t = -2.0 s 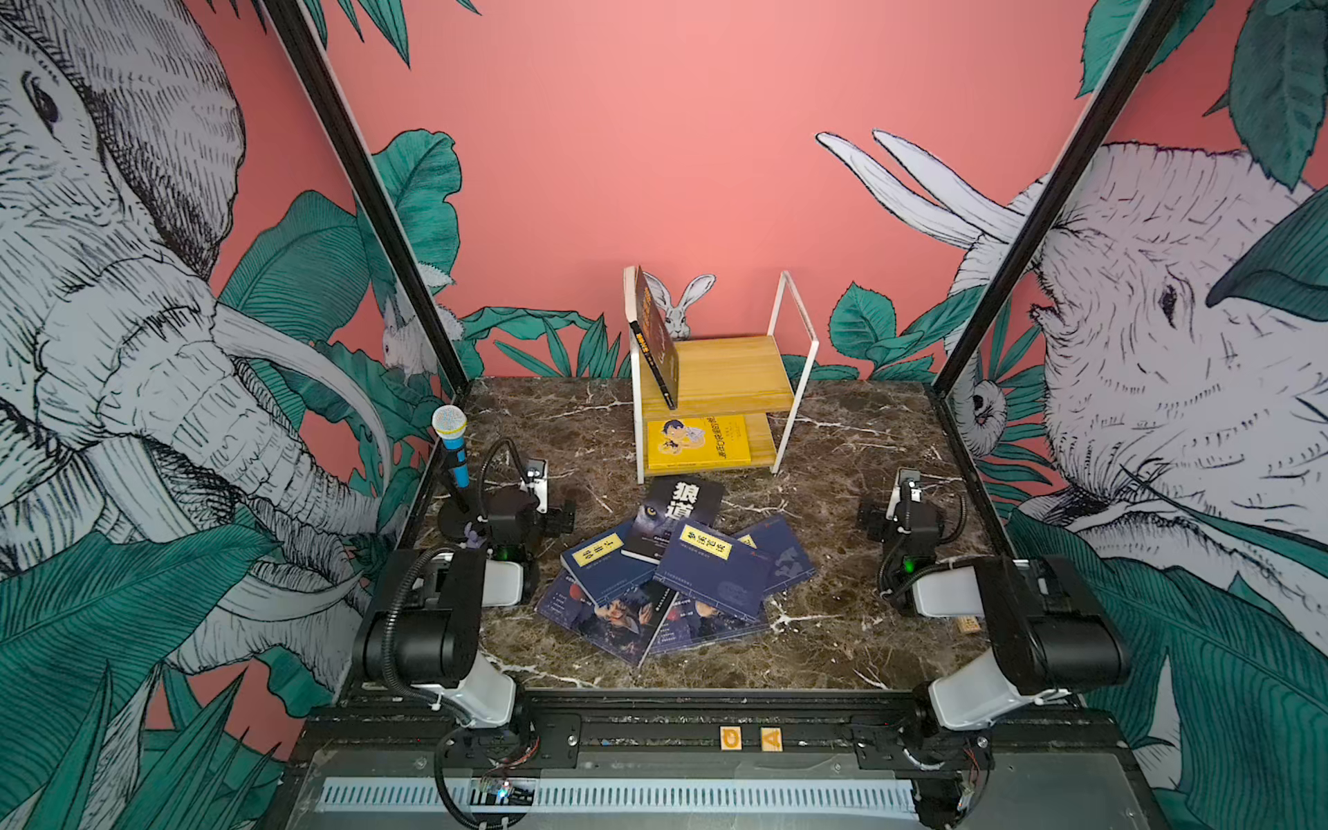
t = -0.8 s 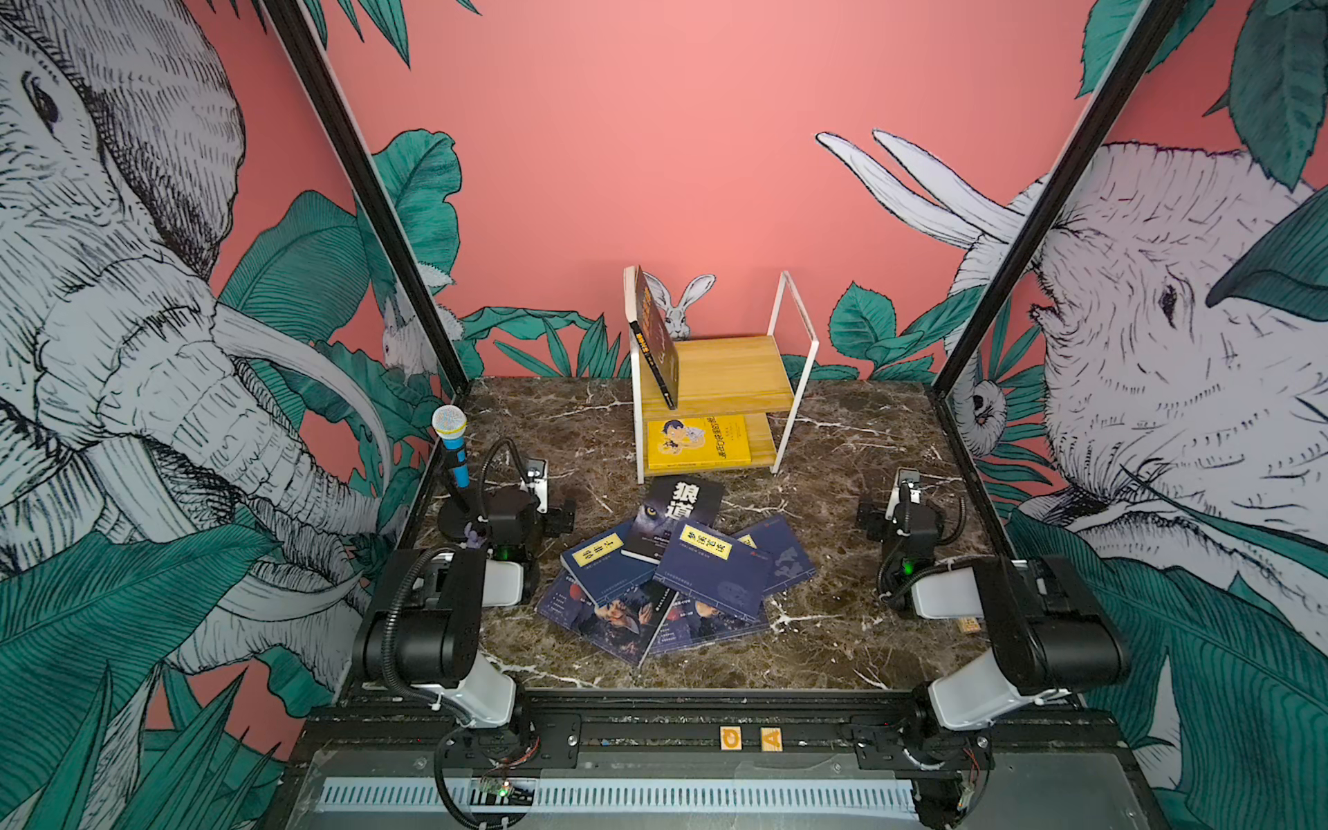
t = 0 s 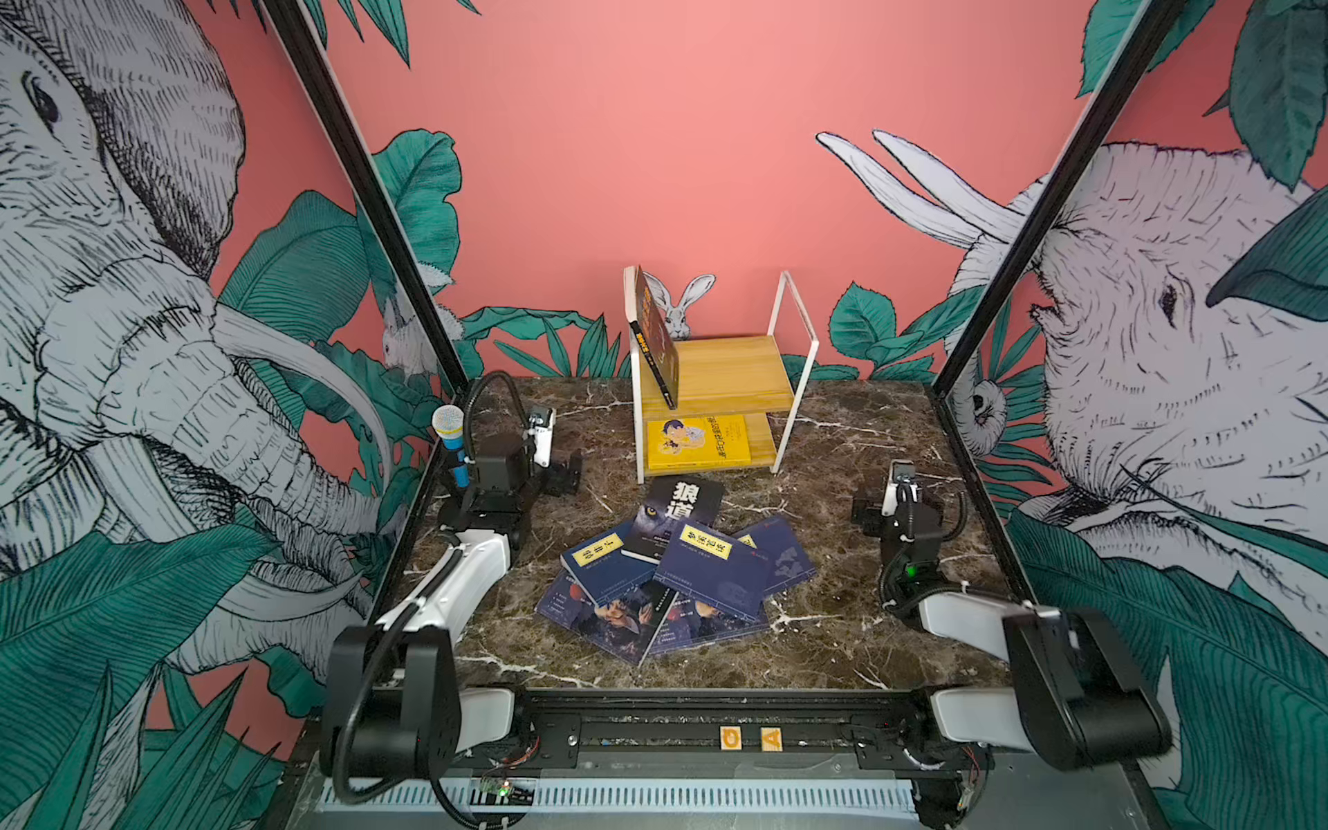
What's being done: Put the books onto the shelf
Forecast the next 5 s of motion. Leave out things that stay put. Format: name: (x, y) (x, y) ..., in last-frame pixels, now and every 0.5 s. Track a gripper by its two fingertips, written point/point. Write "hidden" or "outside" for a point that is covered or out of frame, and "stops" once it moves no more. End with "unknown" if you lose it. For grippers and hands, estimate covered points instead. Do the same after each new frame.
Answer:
navy book with yellow label: (714, 569) (714, 569) (714, 569) (713, 569) (710, 570) (708, 566) (681, 533) (665, 504) stops
left gripper: (579, 454)/(577, 473) (637, 486)/(629, 508) (673, 524)/(669, 545) (684, 534)/(678, 552) (683, 547)/(678, 558) (677, 552)/(673, 559) (652, 527)/(650, 533) (633, 500)/(631, 506) stops
right gripper: (857, 496)/(857, 513) (842, 488)/(840, 510) (781, 539)/(786, 561) (752, 556)/(759, 575) (740, 558)/(747, 576) (730, 557)/(738, 576) (723, 544)/(731, 567) (698, 550)/(704, 573) (682, 522)/(681, 547) (667, 515)/(667, 538) (656, 515)/(656, 531)

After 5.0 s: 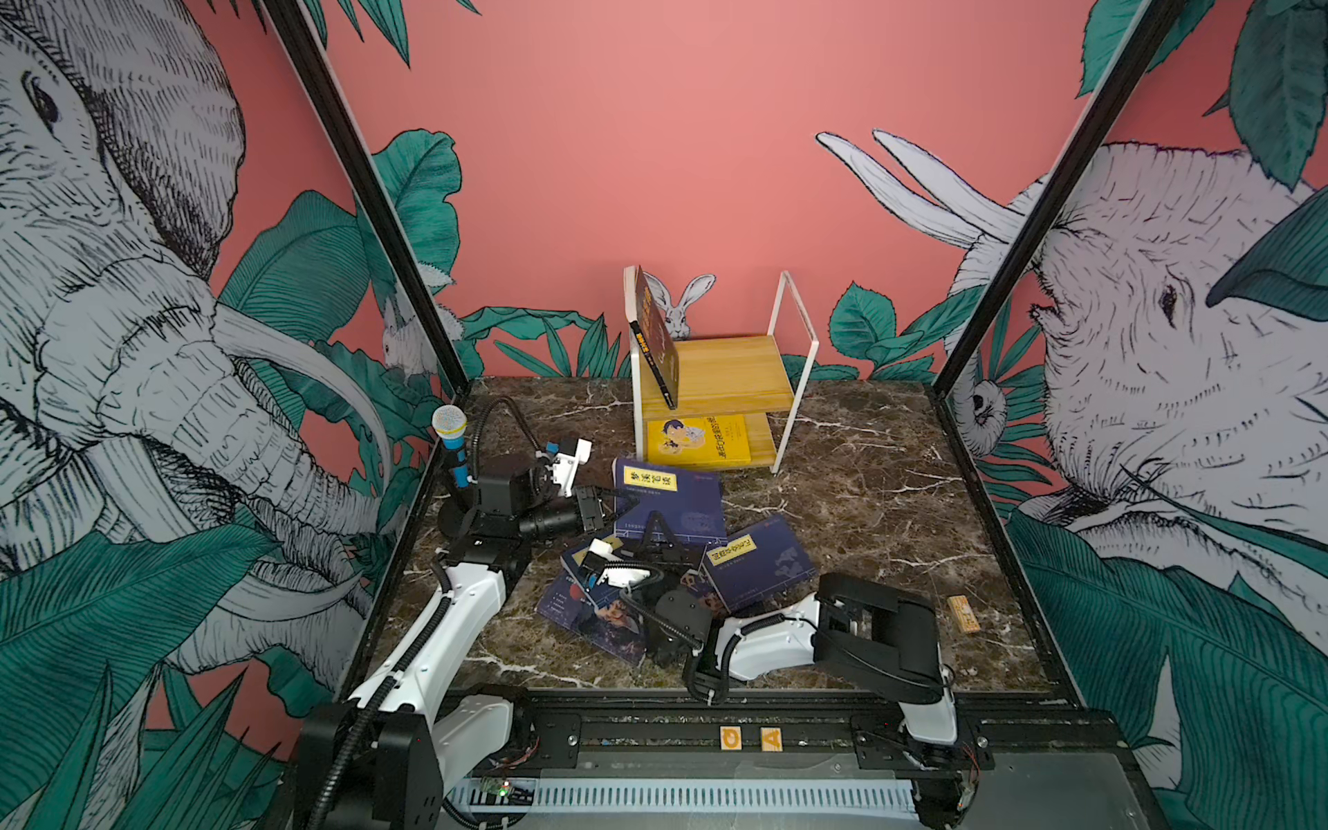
navy book with yellow label: (668, 504) (710, 510) (723, 479) (703, 447) stops
left gripper: (635, 496)/(631, 508) (591, 477)/(583, 500) (579, 488)/(573, 509) stops
right gripper: (656, 515)/(656, 531) (695, 519)/(695, 533) (709, 488)/(707, 502) (695, 459)/(695, 471) (691, 462)/(692, 475) (699, 459)/(701, 473) (709, 454)/(711, 471) (718, 454)/(721, 473) (740, 461)/(740, 481) (724, 458)/(726, 478) (712, 454)/(714, 473)

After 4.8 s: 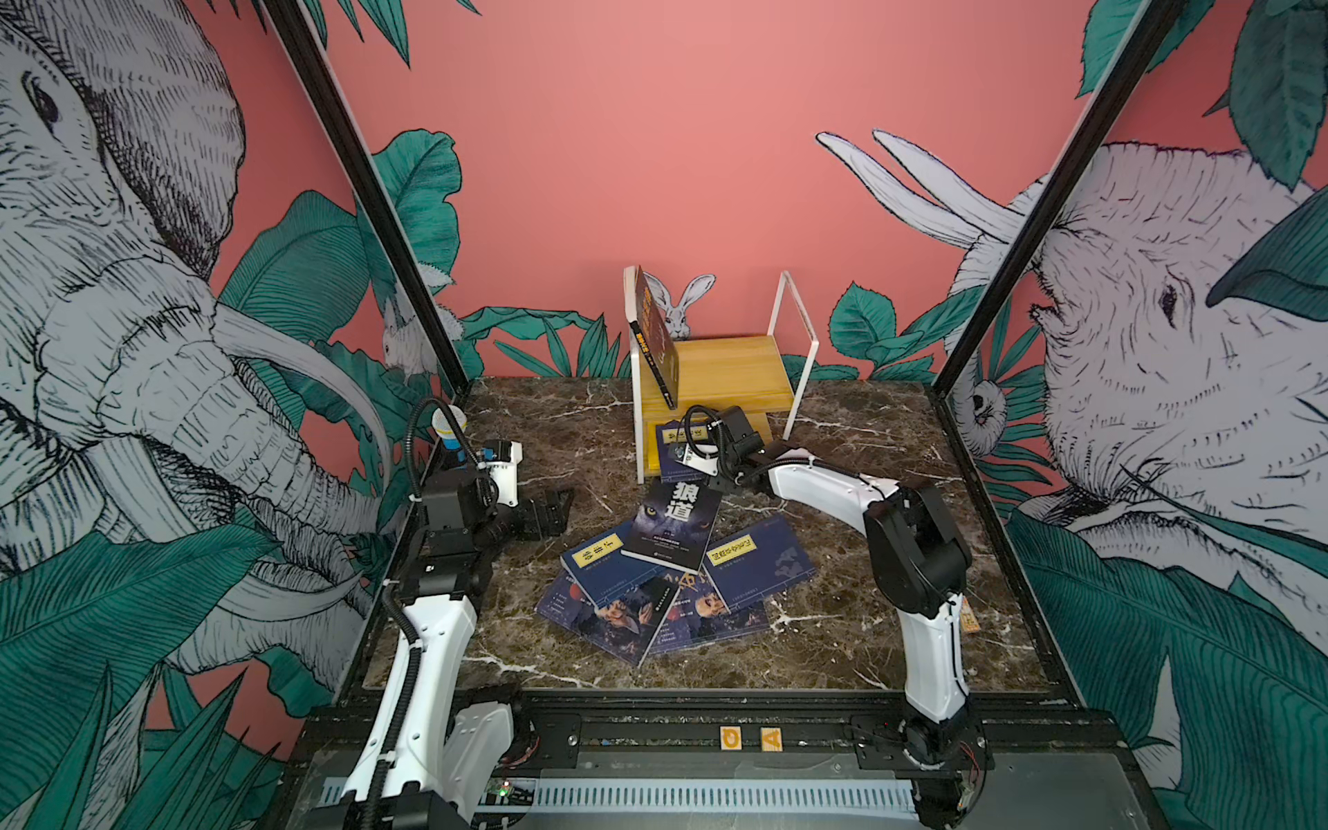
left gripper: (573, 490)/(569, 510) (571, 490)/(567, 510) (571, 490)/(567, 510) (571, 490)/(567, 510) (571, 490)/(567, 510) (571, 490)/(567, 510) (571, 490)/(567, 510) (571, 490)/(567, 510) (571, 490)/(567, 510) (586, 481)/(579, 502) (610, 468)/(600, 489)
right gripper: (716, 454)/(718, 473) (708, 454)/(710, 473) (708, 454)/(710, 473) (708, 454)/(710, 472) (706, 454)/(708, 471) (701, 452)/(703, 469) (699, 450)/(701, 467) (697, 450)/(699, 467) (699, 452)/(701, 469) (750, 439)/(753, 458) (821, 413)/(825, 433)

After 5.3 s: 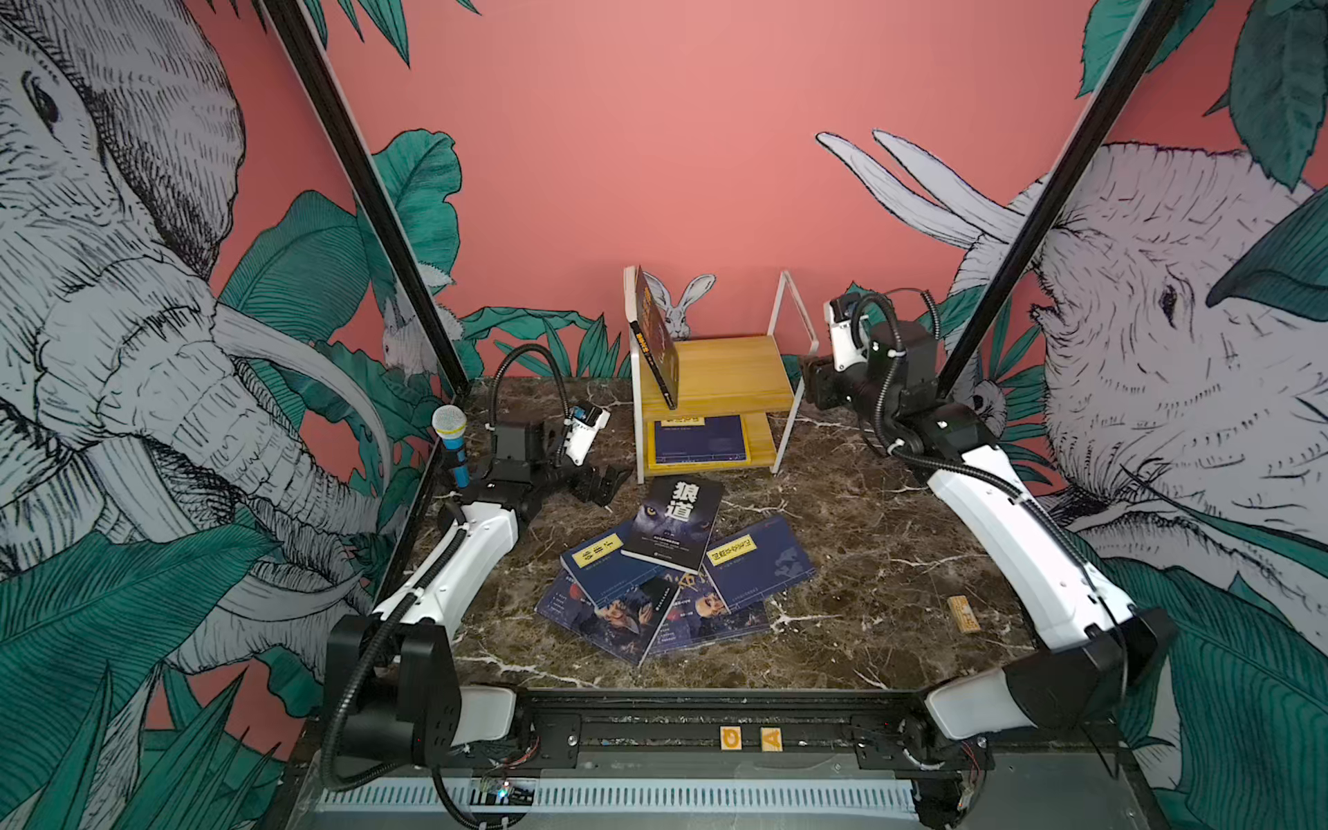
left gripper: (631, 467)/(618, 488) (638, 431)/(629, 448) (636, 418)/(629, 436) (633, 424)/(627, 442) (635, 470)/(628, 490) (644, 485)/(633, 508) (646, 495)/(635, 516) stops
right gripper: (803, 367)/(807, 390) (794, 357)/(797, 378) (799, 359)/(801, 381) (806, 383)/(809, 406) (800, 473)/(805, 498) (750, 525)/(757, 548) (725, 533)/(733, 554) (710, 522)/(719, 545) stops

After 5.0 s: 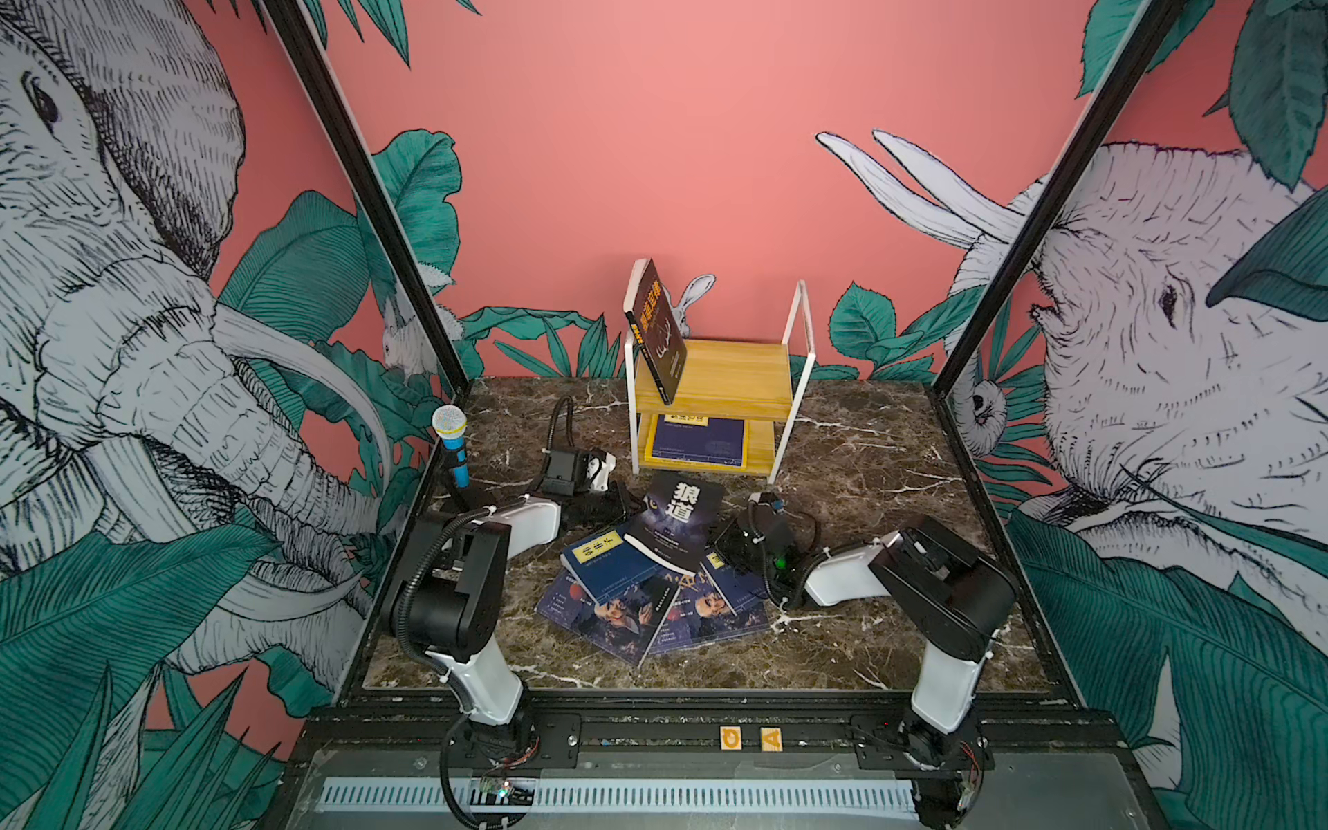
black wolf-cover book: (672, 521) (669, 525) (656, 527) (616, 499) (605, 488) (602, 481) (615, 482) (632, 486) (637, 486) (632, 489) (619, 490)
left gripper: (647, 504)/(637, 517) (641, 507)/(634, 517) (625, 510)/(620, 519) (586, 491)/(582, 503) (574, 486)/(570, 498) (568, 484)/(564, 496) (574, 473)/(566, 493) (583, 460)/(571, 489) (587, 446)/(578, 470) (587, 436)/(582, 450) (571, 439)/(565, 454)
right gripper: (714, 529)/(720, 550) (709, 531)/(715, 552) (705, 529)/(714, 552) (643, 548)/(646, 574) (622, 530)/(620, 554) (610, 502)/(605, 523) (622, 503)/(618, 521) (640, 511)/(637, 527) (652, 515)/(648, 530) stops

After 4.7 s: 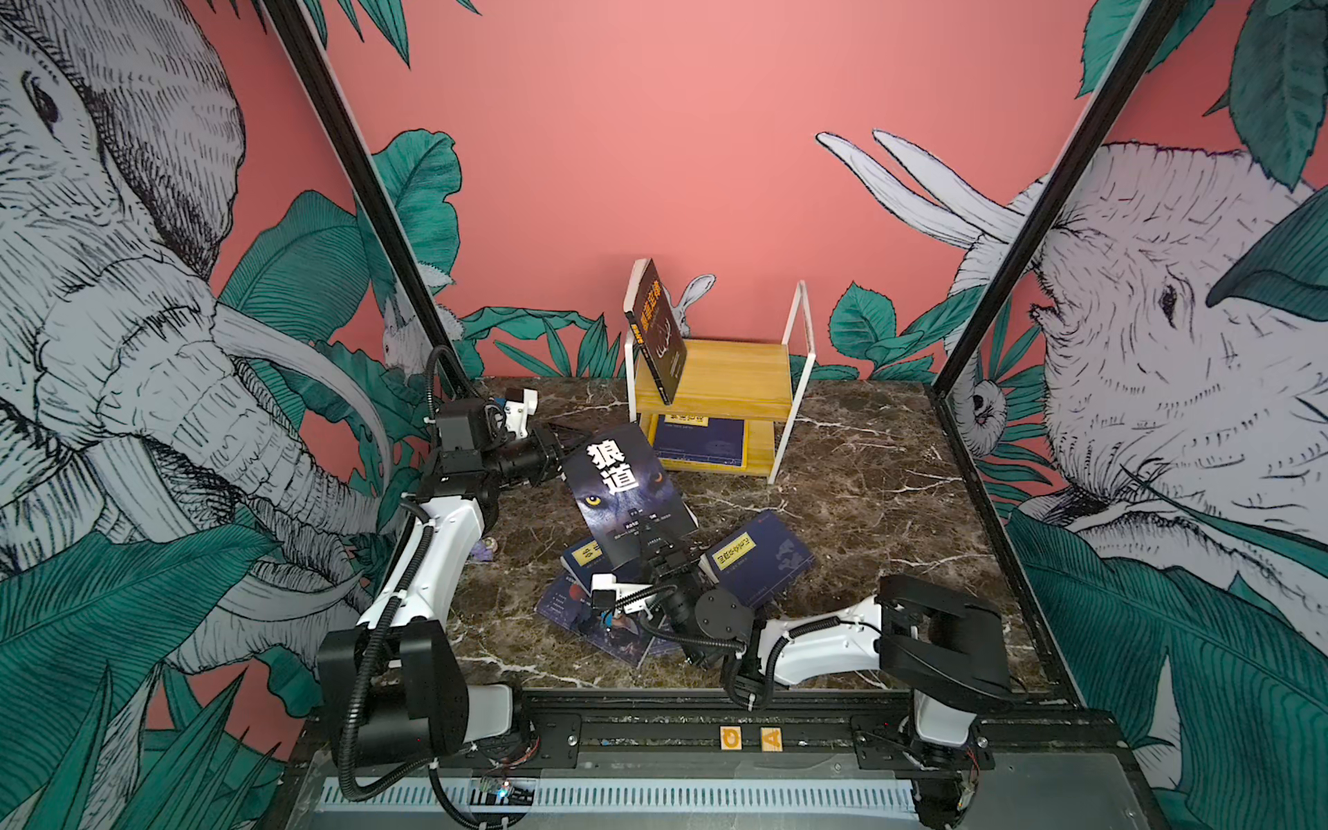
black wolf-cover book: (629, 494) (612, 488) (590, 491) (578, 492) (606, 480) (633, 469) (627, 473) (626, 476) (627, 477) (644, 477) (676, 469)
left gripper: (587, 434)/(581, 448) (560, 442)/(554, 459) (539, 452)/(533, 469) (524, 458)/(517, 476) (531, 445)/(519, 469) (537, 432)/(521, 463) (564, 430)/(553, 457) (582, 436)/(573, 457) (586, 444)/(576, 464) (582, 443)/(569, 467) (579, 440)/(563, 470)
right gripper: (654, 529)/(650, 544) (645, 513)/(637, 529) (618, 518)/(606, 533) (599, 521)/(585, 533) (618, 509)/(607, 522) (637, 498)/(629, 510) (630, 498)/(626, 513) (627, 497)/(625, 513) (619, 483)/(616, 501) (632, 477)/(628, 495) (667, 473)/(662, 488)

